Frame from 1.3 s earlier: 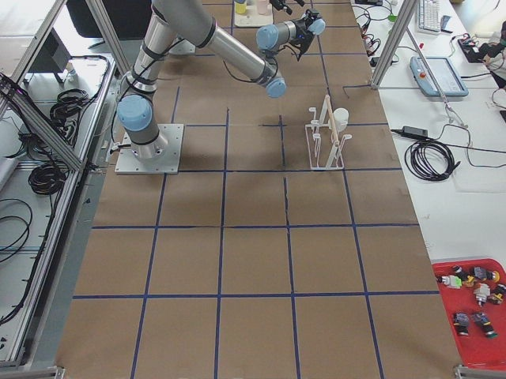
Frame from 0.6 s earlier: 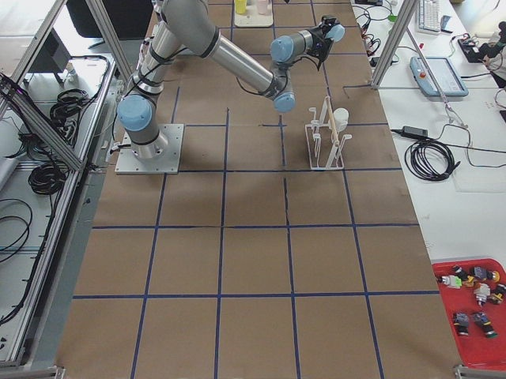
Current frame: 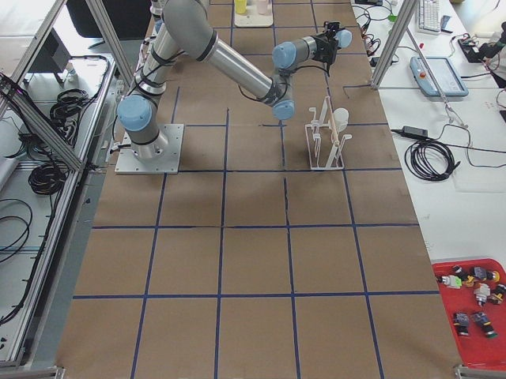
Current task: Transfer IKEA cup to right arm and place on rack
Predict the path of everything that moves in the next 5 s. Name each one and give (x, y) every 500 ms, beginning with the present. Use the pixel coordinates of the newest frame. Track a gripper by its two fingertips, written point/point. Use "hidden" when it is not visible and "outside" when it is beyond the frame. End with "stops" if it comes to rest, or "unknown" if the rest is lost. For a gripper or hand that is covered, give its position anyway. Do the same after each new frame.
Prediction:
light blue cup: (342, 39) (346, 53) (350, 68) (356, 83) (364, 98) (370, 112) (367, 116) (365, 120) (362, 123) (355, 130) (349, 137)
robot's right gripper: (343, 30)/(340, 46) (343, 38)/(344, 56) (344, 56)/(348, 72) (353, 79)/(360, 93) (363, 97)/(371, 110) (369, 107)/(378, 119) (367, 113)/(376, 126) (364, 117)/(373, 130) (361, 118)/(369, 131) (360, 121)/(368, 135) (358, 124)/(365, 137)

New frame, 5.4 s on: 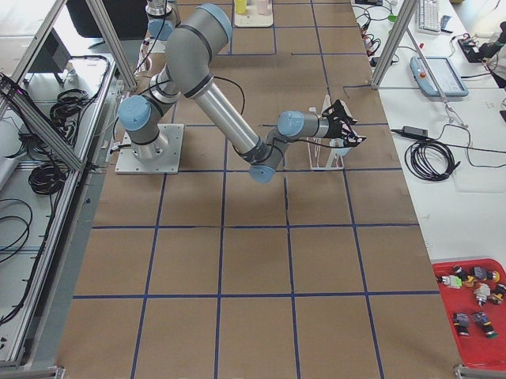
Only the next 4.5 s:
robot's right gripper: (358, 123)/(366, 138) (356, 121)/(366, 139) (360, 110)/(370, 130) (353, 95)/(361, 114) (328, 79)/(334, 97) (295, 61)/(298, 80) (276, 50)/(276, 67) (257, 53)/(257, 68) (250, 56)/(250, 71) (251, 56)/(251, 71)

